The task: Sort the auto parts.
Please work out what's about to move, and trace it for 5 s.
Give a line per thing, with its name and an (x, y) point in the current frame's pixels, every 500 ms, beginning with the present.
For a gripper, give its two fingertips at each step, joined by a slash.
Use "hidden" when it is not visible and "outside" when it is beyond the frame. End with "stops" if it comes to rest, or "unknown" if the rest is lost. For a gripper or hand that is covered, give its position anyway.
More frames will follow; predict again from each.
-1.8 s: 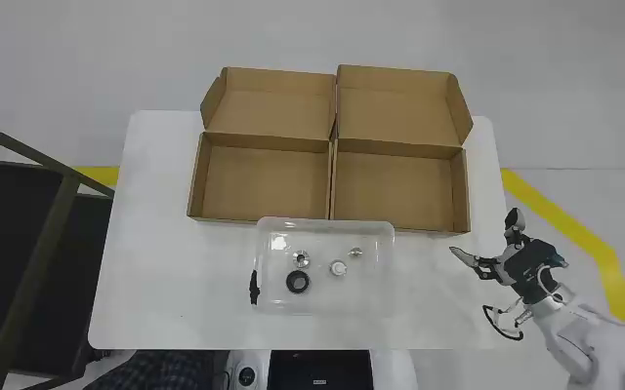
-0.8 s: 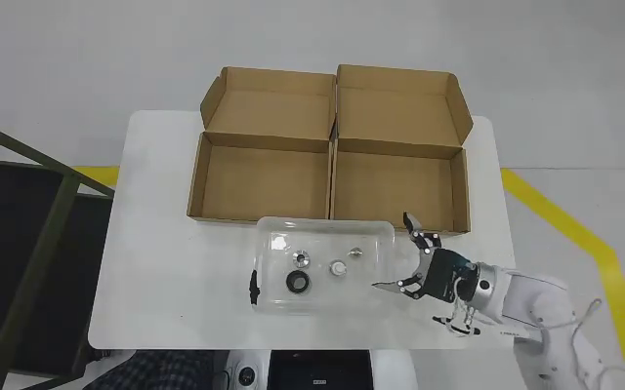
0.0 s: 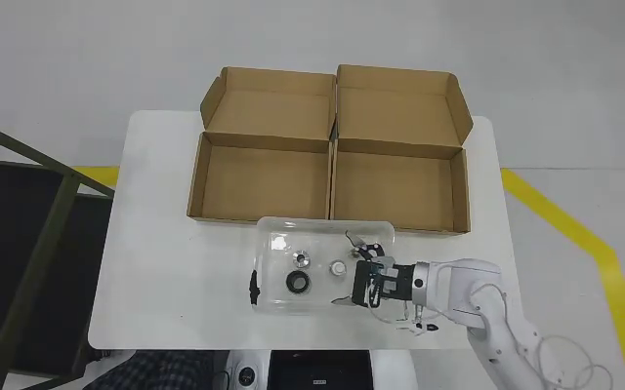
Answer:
small white plastic bottle: (338, 268) (338, 268) (338, 268) (339, 267) (338, 259) (346, 231) (373, 201) (379, 195) (365, 189) (358, 181) (356, 178)
robot's right gripper: (333, 306)/(344, 236) (331, 294)/(340, 242) (332, 280)/(336, 256) (333, 278)/(335, 258) (331, 272)/(335, 249) (337, 240)/(344, 217) (371, 203)/(379, 181) (381, 199)/(389, 178) (355, 196)/(363, 176) (348, 183)/(358, 166) (346, 177)/(356, 162)

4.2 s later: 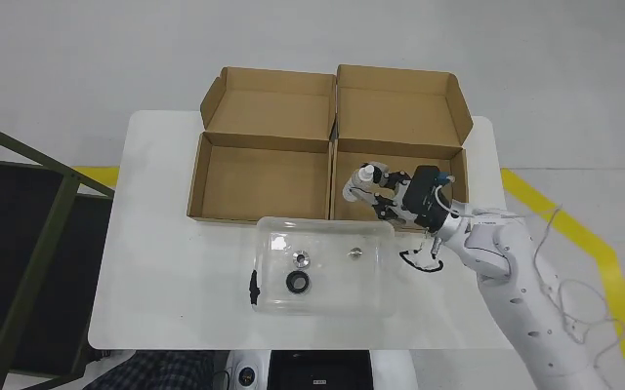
robot's right gripper: (351, 189)/(360, 170) (348, 180)/(358, 163) (344, 177)/(354, 162) (344, 178)/(353, 164) (343, 191)/(363, 160) (349, 201)/(379, 147) (351, 236)/(375, 170) (352, 281)/(365, 212) (350, 301)/(357, 233) (350, 296)/(357, 233) (351, 284)/(356, 238)

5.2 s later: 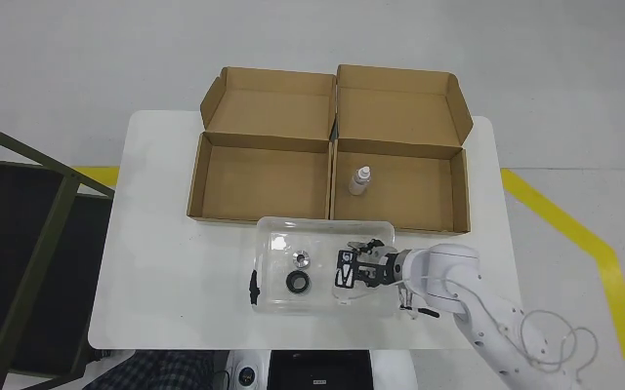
yellowish part with metal tip: (355, 253) (347, 257) (339, 260) (332, 253) (342, 231) (369, 209) (400, 191) (398, 194) (374, 211) (387, 204) (400, 198)
robot's right gripper: (350, 275)/(353, 244) (350, 260)/(351, 253) (339, 265)/(339, 256) (323, 261)/(325, 252) (332, 239)/(335, 229) (366, 207)/(369, 197) (396, 196)/(399, 185) (396, 197)/(400, 185) (367, 215)/(371, 204) (380, 206)/(385, 198) (389, 192)/(394, 186)

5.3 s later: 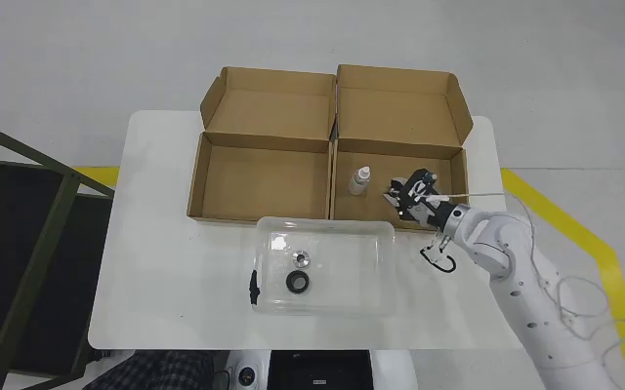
robot's right gripper: (383, 193)/(388, 187) (376, 193)/(382, 184) (370, 196)/(382, 177) (374, 193)/(389, 169) (365, 227)/(379, 193) (330, 279)/(337, 238) (316, 291)/(320, 251) (317, 273)/(321, 239) (307, 272)/(311, 240) (300, 273)/(302, 240) (295, 271)/(297, 242)

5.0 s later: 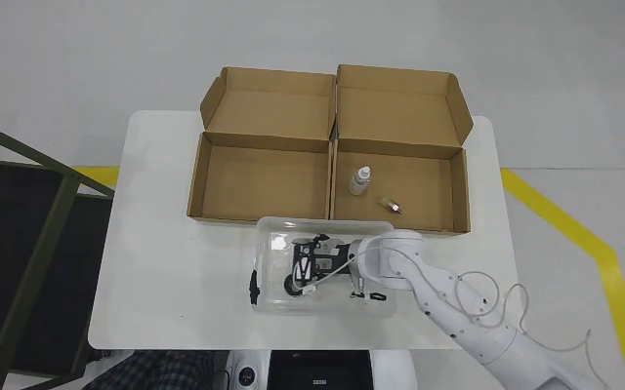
silver metal bushing: hidden hidden (306, 241) (330, 226) (354, 212) (372, 202) (373, 200) (345, 209) (316, 202) (303, 193) hidden
robot's right gripper: (295, 271)/(297, 242) (294, 264)/(295, 246) (301, 249)/(304, 230) (313, 247)/(317, 224) (341, 222)/(348, 199) (361, 210)/(371, 186) (361, 209)/(370, 185) (333, 218)/(341, 194) (306, 209)/(312, 188) (292, 198)/(297, 180) (293, 197)/(299, 181)

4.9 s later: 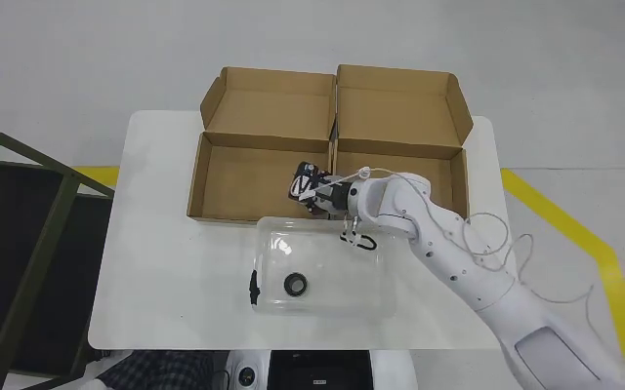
robot's right gripper: (292, 198)/(298, 181) (295, 198)/(301, 182) (296, 206)/(302, 187) (290, 206)/(298, 179) (287, 222)/(294, 189) (299, 269)/(301, 233) (313, 295)/(312, 260) (306, 300)/(304, 263) (297, 307)/(293, 263) (291, 303)/(288, 266) (288, 298)/(286, 269)

